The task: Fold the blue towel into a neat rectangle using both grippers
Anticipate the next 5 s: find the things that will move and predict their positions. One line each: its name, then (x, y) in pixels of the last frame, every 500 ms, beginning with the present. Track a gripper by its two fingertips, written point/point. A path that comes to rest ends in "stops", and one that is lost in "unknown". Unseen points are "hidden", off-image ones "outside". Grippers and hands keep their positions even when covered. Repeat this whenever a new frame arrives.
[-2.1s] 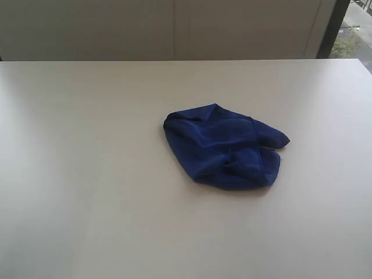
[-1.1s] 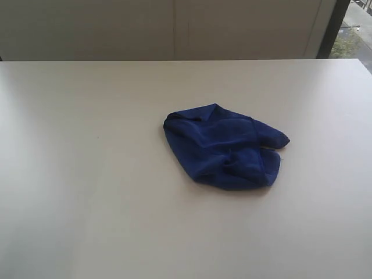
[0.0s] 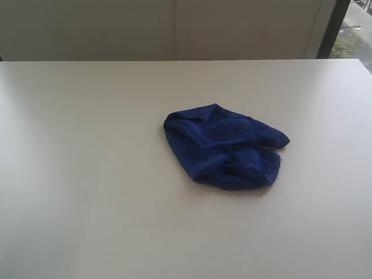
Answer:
robot's right gripper: outside outside (300, 97)/(300, 97) (251, 103)/(251, 103) (246, 107)/(258, 107) (244, 125)/(256, 125) (252, 114)/(252, 114) (253, 98)/(253, 98) (264, 114)/(264, 114) (268, 117)/(268, 117) (268, 116)/(269, 116)

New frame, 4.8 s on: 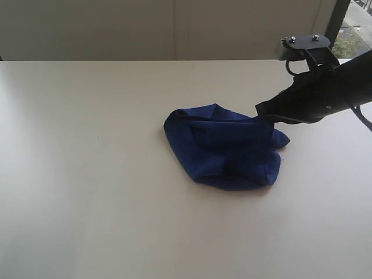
blue towel: (226, 146) (226, 146) (226, 146) (226, 146) (226, 146) (226, 146) (226, 146) (226, 146) (230, 142) (243, 129) (233, 152)
robot's left gripper: outside outside outside (22, 146)/(24, 146) (147, 140)/(149, 141) (210, 153)/(212, 154) (227, 156)/(249, 167) (227, 156)/(239, 162) (231, 153)/(233, 155) (191, 113)/(193, 114) (119, 67)/(121, 68)
robot's right gripper: (268, 117)/(268, 117) (269, 115)/(269, 115) (270, 113)/(270, 113) (270, 113)/(270, 113) (270, 113)/(270, 113) (269, 121)/(269, 121) (270, 119)/(270, 119) (270, 119)/(270, 119) (270, 119)/(270, 119) (285, 74)/(285, 74) (325, 33)/(325, 33)

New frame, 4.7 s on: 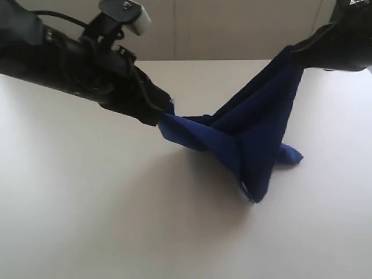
blue towel: (248, 124) (224, 170) (200, 216) (186, 237) (186, 218) (188, 201) (187, 183) (189, 180) (187, 175) (186, 171) (186, 171)
robot's left gripper: (164, 100)/(166, 101) (86, 58)/(88, 59) outside outside/(0, 97) (42, 110)/(45, 110) (56, 111)/(58, 112) (50, 106)/(52, 106) (50, 113)/(52, 113) (46, 112)/(48, 112) (43, 121)/(45, 121) (43, 117)/(47, 117)
robot's right gripper: (300, 48)/(300, 48) (339, 35)/(339, 35) outside outside (325, 101)/(326, 101) (330, 102)/(331, 102) (328, 107)/(328, 107) (323, 108)/(324, 108) (322, 113)/(322, 113) (320, 110)/(321, 110) (319, 111)/(319, 111)

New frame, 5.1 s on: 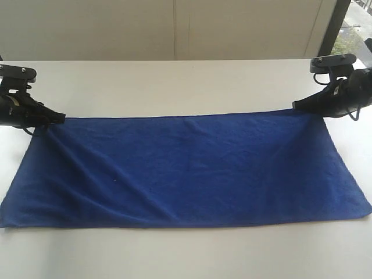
robot's left gripper: (40, 116)/(51, 116) (29, 112)/(58, 113) (29, 116)/(31, 115) (24, 129)/(27, 129) (43, 148)/(45, 148) (40, 169)/(43, 169) (33, 174)/(35, 175) (23, 156)/(25, 156) (16, 186)/(18, 186) (6, 209)/(9, 210) outside
robot's right gripper: (319, 111)/(319, 111) (310, 112)/(330, 110) (319, 108)/(319, 108) (314, 113)/(314, 113) (332, 130)/(332, 130) (329, 155)/(329, 155) (330, 160)/(330, 160) (340, 138)/(340, 138) (329, 173)/(329, 173) (327, 181)/(327, 181) (328, 182)/(328, 182)

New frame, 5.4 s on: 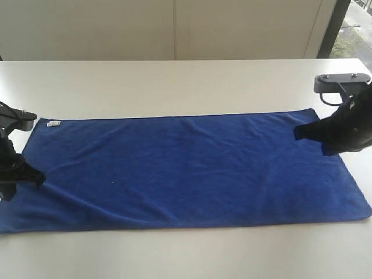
robot's left gripper: (6, 196)/(8, 196) (9, 220)/(11, 220) (5, 229)/(7, 230) outside (6, 200)/(8, 201) (2, 139)/(4, 139) outside outside stops
robot's right gripper: (323, 153)/(323, 153) (243, 162)/(243, 162) (243, 161)/(243, 161) (242, 161)/(242, 161) (245, 138)/(245, 138) (304, 128)/(304, 128) (342, 110)/(342, 110) (366, 81)/(366, 81) (371, 88)/(371, 88) outside (370, 91)/(370, 91)

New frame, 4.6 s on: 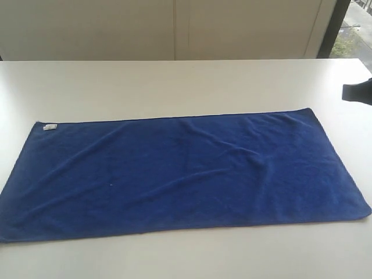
blue towel: (178, 176) (178, 176) (178, 176) (178, 176) (179, 176) (194, 175) (231, 172) (248, 169) (228, 161) (193, 161) (180, 166)
robot's right gripper: outside (366, 97)/(366, 97) (329, 134)/(336, 135) (318, 143)/(340, 146) (319, 154)/(332, 154) (336, 155)/(336, 155) outside outside (328, 66)/(329, 66) (223, 51)/(224, 51) (147, 76)/(148, 76)

